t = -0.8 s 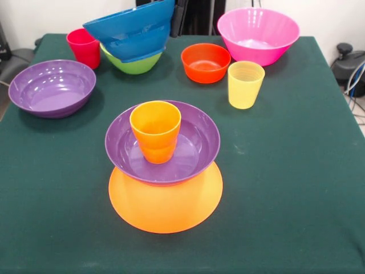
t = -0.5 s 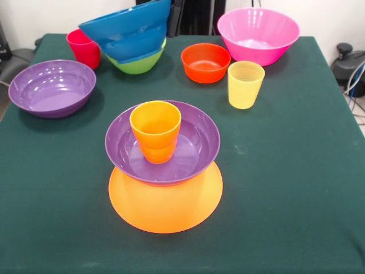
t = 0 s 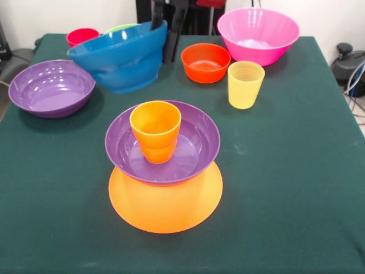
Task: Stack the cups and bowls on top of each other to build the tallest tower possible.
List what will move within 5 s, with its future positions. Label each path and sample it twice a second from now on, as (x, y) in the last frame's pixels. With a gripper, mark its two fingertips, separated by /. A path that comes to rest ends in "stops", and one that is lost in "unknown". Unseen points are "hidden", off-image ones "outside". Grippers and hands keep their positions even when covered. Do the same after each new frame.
blue bowl: (119, 56) (136, 85) (129, 71) (125, 70) (127, 86) (125, 91) (124, 80) (128, 86) (134, 93) (139, 89) (146, 92)
gripper: (165, 61)/(165, 61) (183, 94)/(183, 94) (174, 76)/(174, 76) (167, 77)/(167, 77) (172, 100)/(172, 100) (167, 101)/(167, 101) (165, 88)/(165, 88) (168, 94)/(168, 94) (173, 103)/(173, 103) (175, 98)/(175, 98) (180, 100)/(180, 100)

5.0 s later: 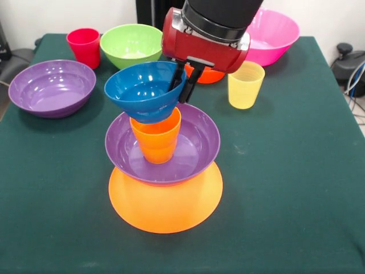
blue bowl: (146, 92) (148, 98) (153, 98) (154, 96) (147, 98) (140, 102) (138, 101) (146, 100) (153, 99) (152, 100) (149, 100)
gripper: (180, 100)/(180, 100) (183, 107)/(183, 107) (187, 107)/(187, 107) (191, 104)/(191, 104) (183, 106)/(183, 106) (172, 116)/(172, 116) (169, 112)/(169, 112) (178, 110)/(178, 110) (185, 110)/(185, 110) (184, 111)/(184, 111) (179, 112)/(179, 112)

